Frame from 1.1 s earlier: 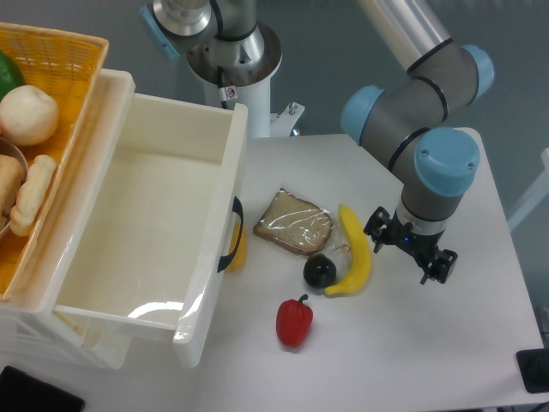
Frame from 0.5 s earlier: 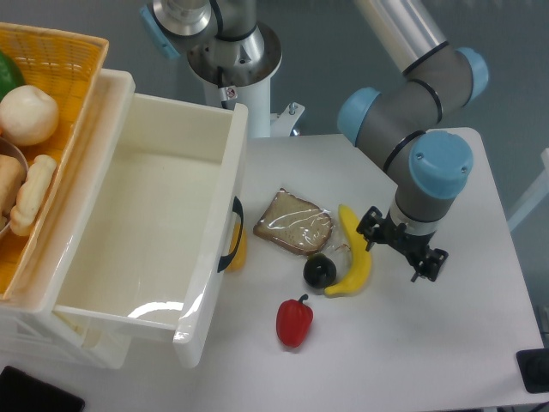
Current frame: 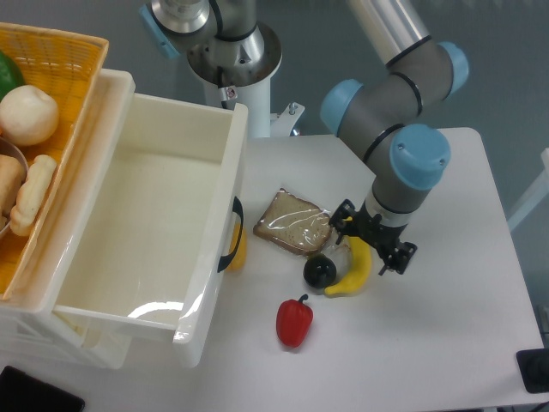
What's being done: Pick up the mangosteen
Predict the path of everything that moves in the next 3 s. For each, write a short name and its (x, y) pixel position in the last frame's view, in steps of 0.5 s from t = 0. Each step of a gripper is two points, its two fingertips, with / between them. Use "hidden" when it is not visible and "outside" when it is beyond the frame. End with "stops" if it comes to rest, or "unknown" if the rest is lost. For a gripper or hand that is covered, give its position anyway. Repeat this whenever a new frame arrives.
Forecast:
gripper: (381, 268)/(342, 240) (356, 282)/(318, 254) (344, 287)/(308, 258) (339, 285)/(304, 256) (333, 281)/(301, 254) (322, 274)/(311, 264) (322, 271)/(319, 270)

